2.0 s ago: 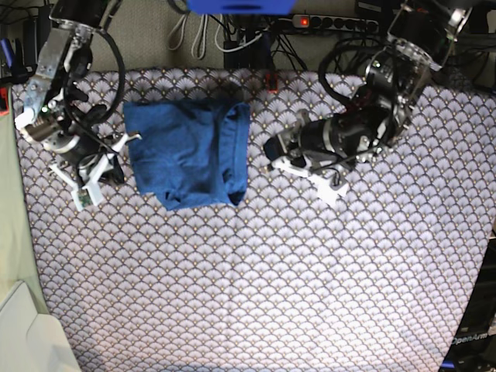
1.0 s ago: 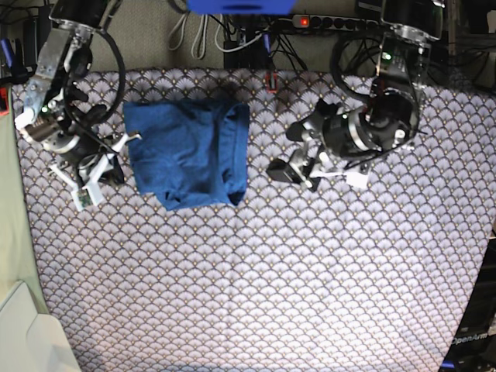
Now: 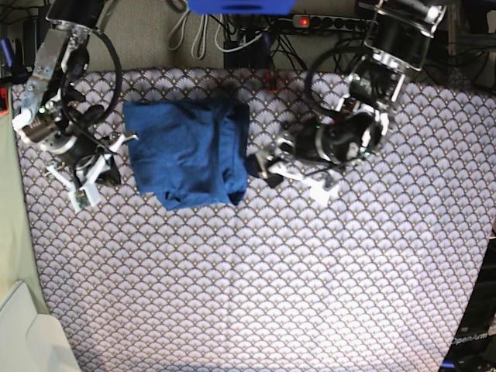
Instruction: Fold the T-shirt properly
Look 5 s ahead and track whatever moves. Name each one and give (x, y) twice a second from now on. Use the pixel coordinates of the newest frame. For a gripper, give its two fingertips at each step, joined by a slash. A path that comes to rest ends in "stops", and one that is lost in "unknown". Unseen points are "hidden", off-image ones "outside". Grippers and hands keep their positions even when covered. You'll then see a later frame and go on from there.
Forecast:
blue T-shirt: (188, 152) (188, 152) (188, 152) (187, 152) (190, 152) (207, 161) (216, 174) (212, 179) (199, 177) (188, 176) (188, 176)
robot's left gripper: (275, 152)/(245, 169) (259, 157)/(230, 175) (239, 154)/(205, 163) (230, 151)/(216, 154) (228, 152)/(222, 154) (243, 168)/(236, 168) (246, 194)/(240, 190) (234, 207)/(230, 202) (200, 204)/(198, 198) (187, 213)/(185, 206) (190, 211)/(188, 205)
robot's right gripper: (119, 182)/(118, 182) (119, 182)/(118, 182) (118, 181)/(118, 182) (114, 182)/(114, 182) (113, 182)/(112, 182) (113, 182)/(112, 183) (105, 184)/(104, 184) (55, 193)/(54, 193) (48, 192)/(48, 192) stops

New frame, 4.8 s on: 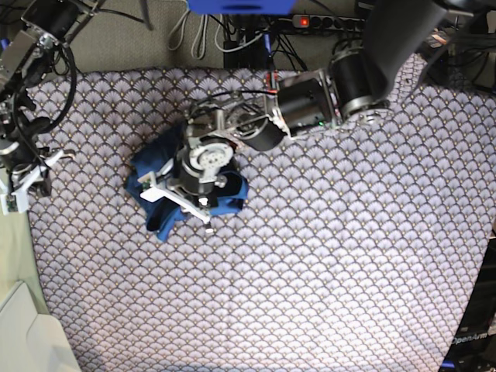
robot's left gripper: (190, 211)/(189, 205) (189, 208)/(188, 202) (188, 217)/(185, 196) (188, 235)/(179, 193) (216, 279)/(196, 238) (336, 310)/(300, 282) (461, 227)/(420, 210) (492, 189)/(451, 178) (494, 170)/(455, 160) (490, 147)/(450, 134) (492, 164)/(452, 152)
robot's right gripper: (49, 192)/(49, 193) (49, 192)/(48, 192) (49, 192)/(49, 193) (50, 192)/(49, 193) (50, 192)/(50, 192) (73, 186)/(72, 186) (144, 186)/(144, 187) (177, 187)/(177, 188) (192, 221)/(191, 221) (176, 251)/(175, 251) (139, 179)/(139, 179)

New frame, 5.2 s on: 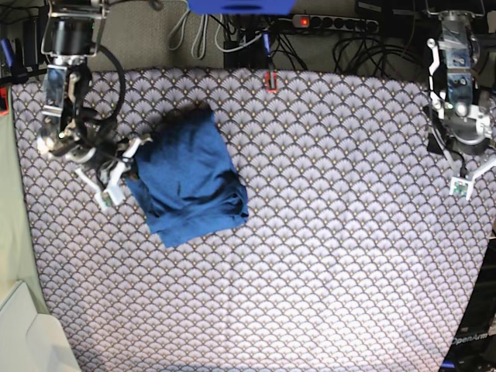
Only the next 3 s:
blue T-shirt: (188, 180) (203, 173) stops
robot's left gripper: (493, 169)/(452, 156) outside/(459, 175) (493, 195)/(458, 175) (434, 95)/(433, 95) (344, 1)/(343, 0) (315, 7)/(314, 7) (338, 32)/(337, 32)
robot's right gripper: (145, 172)/(144, 173) (180, 159)/(180, 159) (132, 135)/(131, 135) (81, 69)/(80, 69) (120, 9)/(120, 9) (161, 15)/(160, 15) (138, 26)/(137, 26)

